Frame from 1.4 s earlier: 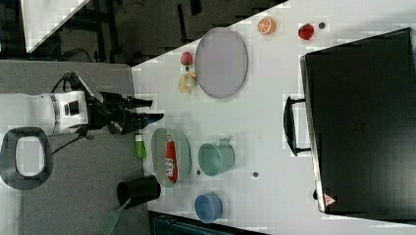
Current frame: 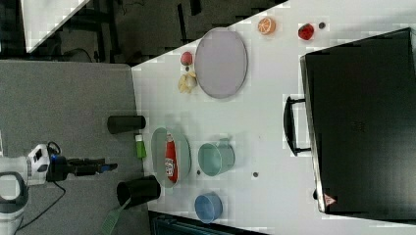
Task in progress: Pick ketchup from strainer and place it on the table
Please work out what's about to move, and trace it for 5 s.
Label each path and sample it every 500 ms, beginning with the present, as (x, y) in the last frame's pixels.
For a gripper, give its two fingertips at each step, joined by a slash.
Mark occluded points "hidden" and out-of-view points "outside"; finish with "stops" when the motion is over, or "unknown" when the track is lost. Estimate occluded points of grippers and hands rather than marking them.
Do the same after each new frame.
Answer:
red ketchup bottle: (171, 160) (171, 160) (171, 160) (171, 160) (166, 159) (156, 157) (148, 153) (156, 131) (165, 108) (178, 93) (208, 107)
black robot gripper: (117, 166)/(105, 161) (134, 166)/(122, 166) (162, 168)/(150, 168) (174, 170)/(163, 170) (172, 170)/(162, 170) (162, 170)/(153, 168) (153, 167)/(144, 165) (161, 147)/(151, 142) (169, 127)/(159, 120) (181, 113)/(170, 104) (209, 126)/(199, 117)

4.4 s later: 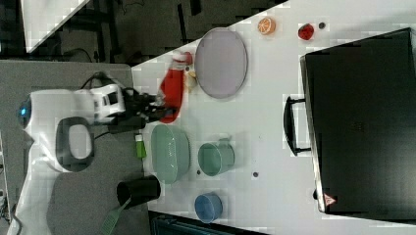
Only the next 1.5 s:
red ketchup bottle: (172, 90) (202, 104) (232, 118) (248, 125)
black robot gripper: (176, 111)/(164, 102) (203, 123)/(193, 114) (231, 136)/(222, 126) (246, 143)/(238, 133)

